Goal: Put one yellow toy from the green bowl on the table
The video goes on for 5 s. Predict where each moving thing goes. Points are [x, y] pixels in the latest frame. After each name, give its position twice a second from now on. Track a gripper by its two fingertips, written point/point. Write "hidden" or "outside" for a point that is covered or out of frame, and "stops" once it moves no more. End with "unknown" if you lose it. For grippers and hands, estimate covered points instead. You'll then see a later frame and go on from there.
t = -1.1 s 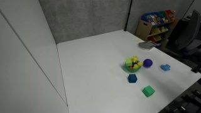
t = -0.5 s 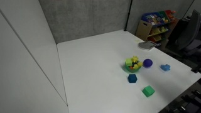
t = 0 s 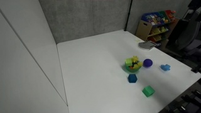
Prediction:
yellow spiky star toy: [135, 59] [135, 59] [135, 59] [135, 59] [135, 59] [135, 59] [135, 59] [135, 60] [135, 61] [135, 65] [136, 70]
gripper: [198, 22]/[188, 20] [171, 31]/[161, 31] [153, 42]/[143, 42] [144, 50]/[135, 50] [142, 53]/[133, 54] [141, 56]/[132, 56] [138, 58]/[134, 57] [136, 55]/[135, 55] [136, 57]/[135, 57] [139, 66]/[138, 66] [138, 70]/[137, 70]

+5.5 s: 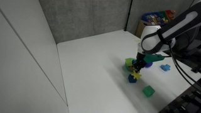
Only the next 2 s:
yellow spiky star toy: [136, 75] [142, 80] [146, 76] stops
gripper: [138, 72]/[137, 73] [141, 70]/[135, 71] [144, 60]/[135, 61] [158, 47]/[148, 49] [182, 33]/[171, 37]

